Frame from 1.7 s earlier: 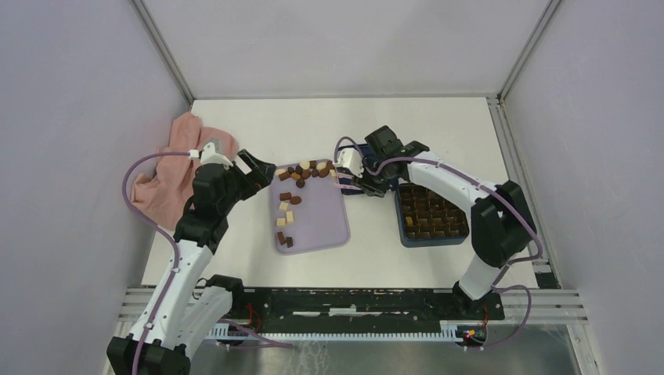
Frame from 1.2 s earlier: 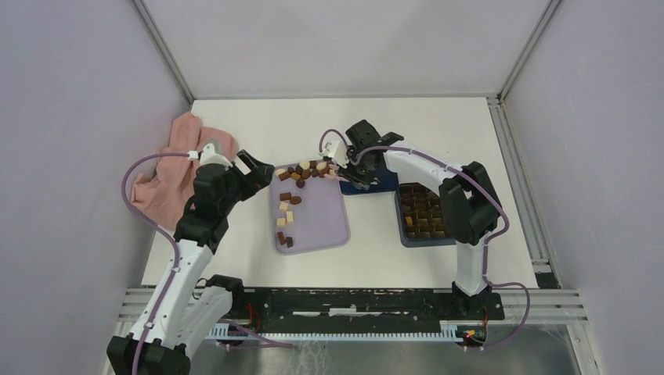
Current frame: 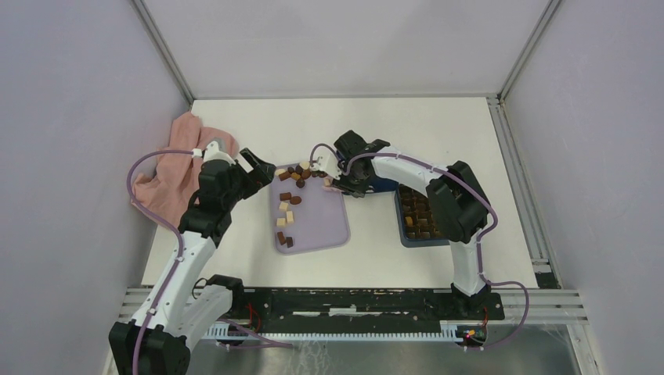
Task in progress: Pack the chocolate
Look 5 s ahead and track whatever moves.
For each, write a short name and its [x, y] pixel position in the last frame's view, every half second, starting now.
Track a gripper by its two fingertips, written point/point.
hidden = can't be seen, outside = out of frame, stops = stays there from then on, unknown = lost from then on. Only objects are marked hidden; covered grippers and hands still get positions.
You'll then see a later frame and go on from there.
tan square chocolate: [328, 181] [351, 182] [373, 183] [396, 183] [424, 211] [427, 218] [424, 220] [423, 221] [423, 221] [423, 221] hidden
robot's left gripper: [251, 180]/[273, 166] [251, 179]/[273, 165] [251, 177]/[272, 164] [257, 172]/[278, 159] [265, 169]/[285, 158] [264, 167]/[285, 156] [263, 167]/[284, 156] [263, 168]/[284, 157] [255, 176]/[277, 163] [242, 194]/[264, 178] [238, 194]/[261, 178]
robot's right gripper: [356, 195]/[358, 187] [355, 194]/[357, 188] [367, 191]/[368, 184] [428, 204]/[430, 196] [461, 234]/[463, 227] [460, 237]/[462, 231] [458, 236]/[461, 227] [449, 219]/[451, 210] [380, 215]/[379, 206] [338, 209]/[337, 200] [330, 203]/[330, 194]

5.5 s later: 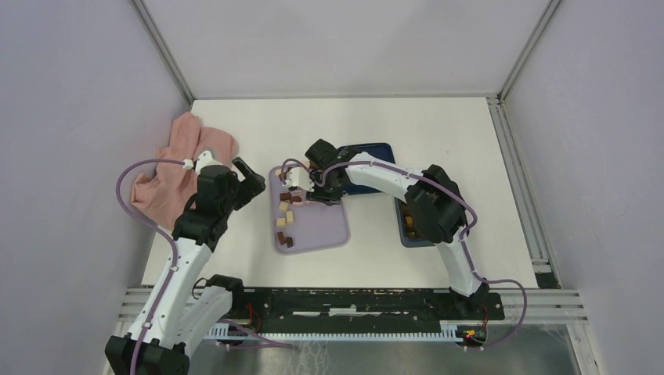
brown oval chocolate: [296, 200] [296, 200] [296, 200] [298, 201] [300, 202] [300, 202] [299, 200] [300, 195] [347, 179] [410, 185] [434, 210]
robot's left gripper: [239, 194]/[261, 178] [239, 194]/[261, 178] [238, 194]/[261, 177] [240, 184]/[261, 168] [244, 181]/[265, 166] [243, 183]/[264, 167] [243, 183]/[265, 168] [243, 183]/[265, 168] [256, 169]/[276, 156] [276, 171]/[295, 159] [300, 170]/[321, 162]
robot's right gripper: [328, 204]/[328, 196] [327, 205]/[327, 198] [328, 204]/[327, 198] [346, 193]/[346, 187] [346, 211]/[345, 203] [337, 204]/[337, 194] [331, 202]/[331, 197] [335, 200]/[334, 195] [383, 191]/[383, 186] [444, 206]/[446, 201] [467, 235]/[470, 230]

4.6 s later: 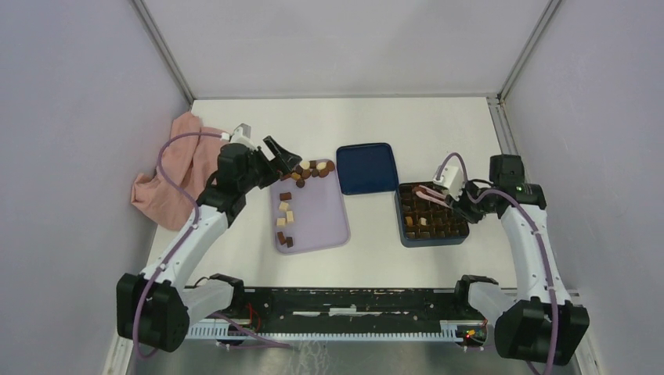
brown oval chocolate: [418, 190] [438, 215] [440, 218] [438, 220] [438, 221] [438, 221] [438, 221] hidden hidden hidden hidden
robot's left gripper: [281, 170]/[300, 158] [300, 169]/[321, 162] [298, 167]/[319, 160] [297, 167]/[318, 160] [295, 166]/[317, 159] [292, 162]/[314, 154] [273, 174]/[298, 163] [255, 182]/[280, 168] [250, 182]/[275, 168] stops
robot's right gripper: [452, 212]/[454, 207] [469, 237]/[472, 232] [472, 239]/[475, 234] [471, 240]/[474, 233] [470, 223]/[474, 216] [431, 206]/[433, 199] [368, 197]/[368, 189] [339, 187]/[340, 179] [336, 192]/[337, 184] [333, 193]/[334, 185] [330, 192]/[331, 186]

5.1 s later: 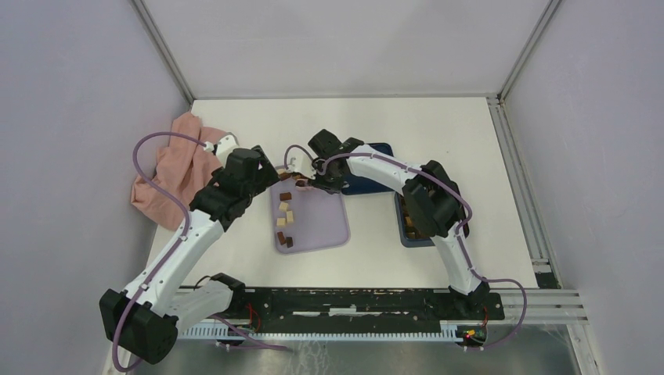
dark round chocolate: [300, 183] [330, 174] [374, 171] [427, 194] [452, 211] [455, 218] [454, 218] [453, 219] [453, 219] hidden hidden
robot's left gripper: [247, 185]/[272, 170] [249, 182]/[274, 167] [263, 171]/[287, 158] [279, 166]/[304, 155] [283, 166]/[307, 156] [283, 166]/[307, 156] [283, 165]/[307, 155] [283, 165]/[307, 155] [282, 164]/[306, 154] [279, 168]/[303, 157] [259, 174]/[284, 162]
robot's right gripper: [330, 192]/[331, 186] [338, 188]/[339, 182] [408, 189]/[410, 182] [463, 217]/[466, 211] [483, 240]/[487, 234] [483, 243]/[487, 238] [483, 240]/[488, 233] [485, 233]/[490, 226] [482, 230]/[487, 223] [430, 208]/[431, 199] [357, 221]/[354, 212]

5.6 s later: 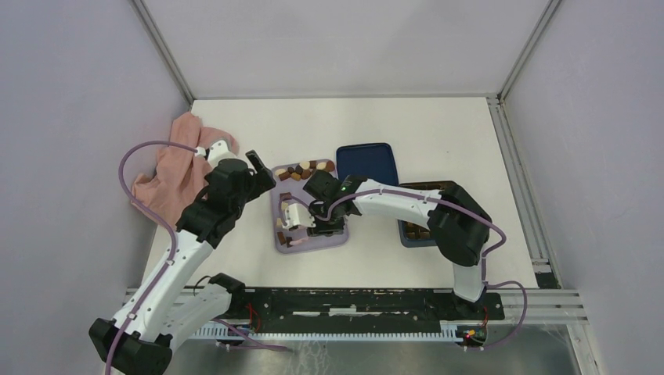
dark rectangular chocolate: [289, 241] [288, 239] [285, 237] [301, 221] [347, 191] [406, 202] [413, 224] [413, 229] stops
robot's left gripper: [243, 185]/[269, 172] [241, 189]/[267, 175] [240, 188]/[266, 174] [240, 188]/[266, 174] [249, 178]/[275, 164] [277, 170]/[301, 159] [279, 166]/[304, 155] [277, 166]/[302, 155] [277, 167]/[301, 156] [272, 167]/[297, 156] [257, 165]/[284, 152]
robot's right gripper: [327, 235]/[325, 225] [323, 236]/[321, 226] [320, 234]/[318, 227] [325, 228]/[323, 221] [386, 195]/[386, 187] [441, 217]/[442, 210] [450, 232]/[450, 224] [450, 236]/[450, 226] [447, 230]/[447, 219] [417, 211]/[416, 201] [359, 215]/[357, 205]

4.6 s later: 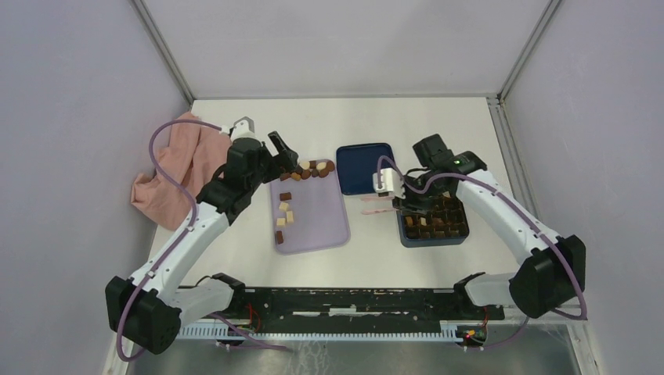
white rectangular chocolate: [289, 216] [289, 216] [289, 216] [289, 216] [289, 216] [288, 215] [301, 208] [337, 197] [396, 196] [432, 201] [436, 204]
robot's left gripper: [270, 166]/[295, 154] [253, 167]/[280, 153] [245, 168]/[271, 153] [243, 168]/[270, 153] [242, 169]/[269, 154] [241, 169]/[268, 154] [243, 169]/[269, 155] [249, 168]/[275, 154] [266, 166]/[291, 154] [326, 166]/[347, 162] [381, 201]/[395, 202]
robot's right gripper: [401, 212]/[400, 202] [347, 218]/[345, 208] [329, 215]/[327, 205] [324, 217]/[323, 207] [322, 219]/[321, 209] [322, 219]/[321, 210] [326, 213]/[325, 204] [369, 207]/[368, 198] [434, 216]/[436, 207] [463, 223]/[468, 216] [464, 228]/[469, 220]

